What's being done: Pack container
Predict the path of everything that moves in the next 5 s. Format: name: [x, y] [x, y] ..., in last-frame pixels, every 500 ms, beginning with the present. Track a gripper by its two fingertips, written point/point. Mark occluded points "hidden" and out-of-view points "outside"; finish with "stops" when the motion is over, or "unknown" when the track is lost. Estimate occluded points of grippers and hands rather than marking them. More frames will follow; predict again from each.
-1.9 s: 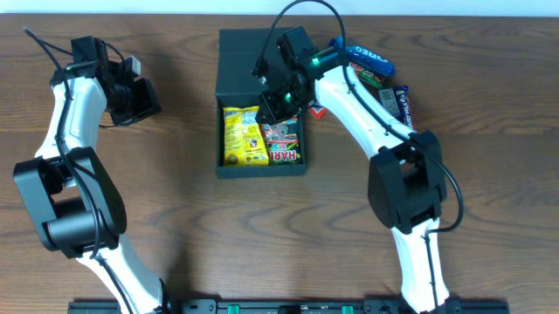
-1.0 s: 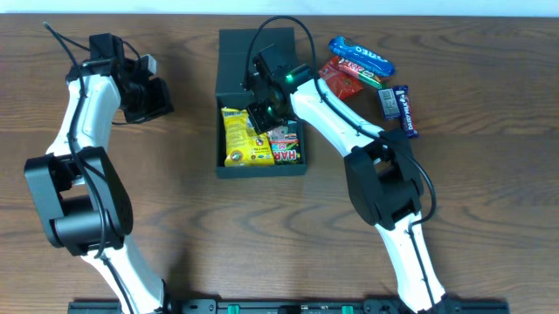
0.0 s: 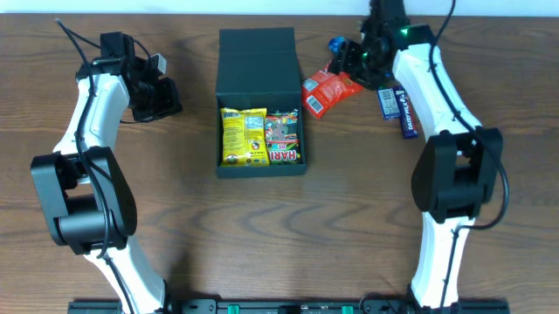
red snack bag: [331, 87] [329, 87] [325, 86] [327, 83] [317, 86] [296, 101] [286, 115] [276, 130] [277, 130] stops
robot's right gripper: [329, 68]/[353, 79] [323, 86]/[345, 105] [329, 95]/[329, 95] [332, 105]/[332, 105] [335, 63]/[335, 63] [289, 109]/[289, 109] [281, 130]/[281, 130] [289, 121]/[289, 121] [277, 114]/[299, 110] [260, 122]/[260, 122] [271, 138]/[271, 138]

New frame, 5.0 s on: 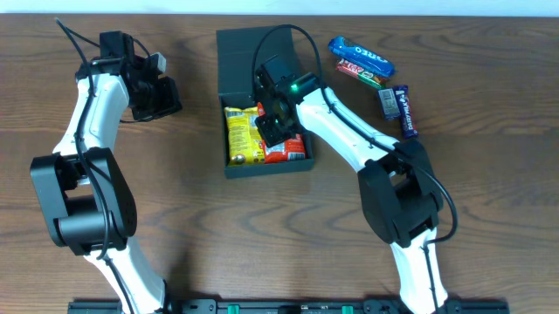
robot's left gripper: [179, 104]/[180, 104] [183, 107]/[183, 106] [221, 110]/[222, 110] [215, 106]/[216, 106] stops
robot's right gripper: [271, 138]/[271, 138] [271, 125]/[271, 125] [326, 84]/[326, 84] [327, 141]/[327, 141] [310, 158]/[310, 158] [307, 106]/[307, 106] [270, 109]/[270, 109] [270, 120]/[270, 120] [273, 119]/[273, 119] [301, 32]/[343, 21] [332, 40]/[370, 19]

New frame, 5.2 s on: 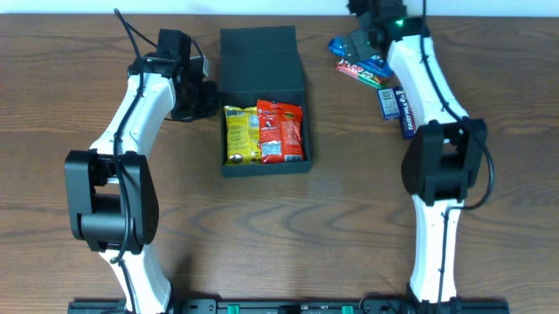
blue Oreo pack: [362, 56] [362, 56] [362, 56] [359, 56] [356, 57] [351, 59] [349, 54] [340, 57] [317, 81] [295, 105] [292, 116]
red and green candy bar: [361, 73] [361, 73] [361, 73] [360, 75] [356, 79] [348, 83] [347, 84] [347, 84] hidden hidden hidden
robot's left gripper: [214, 109]/[215, 109] [213, 110]/[215, 110] [213, 111]/[215, 110] [213, 111]/[215, 110] [213, 111]/[215, 110] [213, 109]/[215, 109] [213, 109]/[215, 109] [213, 106]/[215, 106] [202, 102]/[204, 101] [164, 99]/[165, 99] [165, 99]/[167, 98]
robot's right gripper: [351, 46]/[387, 28] [349, 49]/[383, 32] [355, 60]/[385, 47] [354, 68]/[378, 57] [352, 69]/[369, 63] [351, 73]/[362, 69] [350, 71]/[361, 67] [351, 47]/[364, 42] [364, 71]/[379, 65] [287, 121]/[301, 120] [284, 136]/[299, 138]

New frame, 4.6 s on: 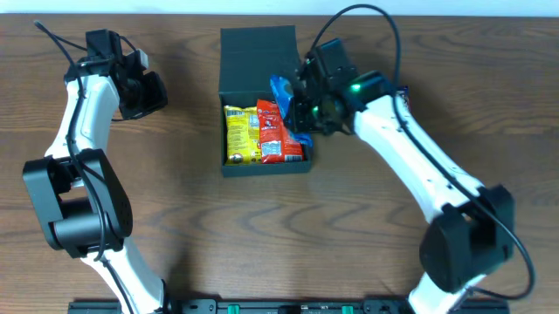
blue Oreo pack: [290, 110] [292, 117] [294, 125] stops
robot's right gripper: [284, 124]/[299, 124] [287, 134]/[302, 136] [281, 122]/[307, 124] [300, 142]/[300, 142] [299, 158]/[299, 158] [300, 96]/[300, 96] [368, 72]/[368, 72] [337, 76]/[360, 62] [335, 88]/[355, 76] [341, 88]/[351, 82] [345, 87]/[350, 84]

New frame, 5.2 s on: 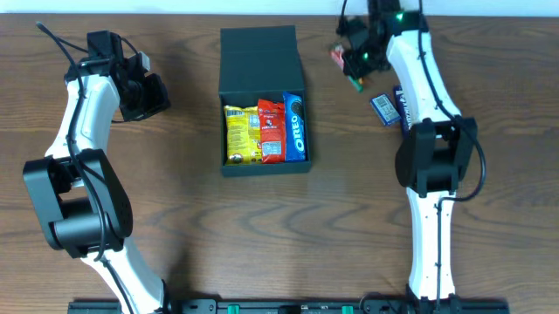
red and green candy bar: [348, 68] [348, 47] [312, 85] [276, 122] stops
purple Dairy Milk bar: [405, 112] [405, 112] [405, 112] [405, 112] [405, 112] [405, 112] [405, 112] [405, 112] [405, 112] [407, 109] [395, 99]
robot's left gripper: [164, 103]/[168, 101] [165, 102]/[168, 101] [164, 102]/[168, 101] [164, 103]/[168, 101] [165, 103]/[168, 101] [167, 102]/[171, 100] [182, 102]/[186, 100] [185, 102]/[190, 100] [200, 113]/[204, 113] [201, 113]/[205, 114] [198, 102]/[202, 104]
robot's right gripper: [346, 70]/[352, 67] [346, 52]/[354, 47] [272, 126]/[279, 123] [269, 126]/[277, 126] [271, 94]/[302, 91] [417, 67]/[448, 70] [401, 96]/[424, 98] [396, 109]/[416, 110] [397, 112]/[413, 112] [400, 113]/[408, 113] [403, 79]/[410, 79]

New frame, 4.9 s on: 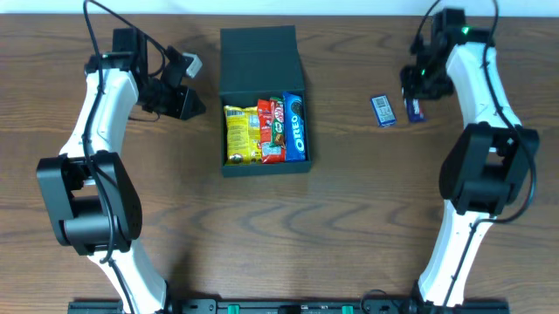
purple Dairy Milk bar: [412, 96] [327, 110] [259, 123] [258, 129] [257, 135] stops
small blue packet: [383, 110] [383, 110] [383, 110] [383, 110] [383, 110] [383, 110] [383, 110] [383, 108] [346, 71] hidden hidden
robot's left gripper: [199, 105]/[204, 107] [195, 102]/[200, 104] [195, 101]/[200, 104] [194, 101]/[200, 103] [194, 102]/[200, 105] [208, 101]/[214, 104] [208, 101]/[214, 104] [208, 101]/[214, 105] [202, 102]/[209, 105] [187, 97]/[193, 100] [168, 91]/[176, 92]
robot's right gripper: [406, 92]/[414, 92] [296, 81]/[303, 80] [257, 119]/[265, 119] [253, 127]/[275, 127] [321, 64]/[353, 60] [375, 103]/[404, 97] [369, 119]/[395, 112] [374, 121]/[388, 117] [363, 65]/[378, 61] [252, 111]/[266, 106] [222, 139]/[248, 134]

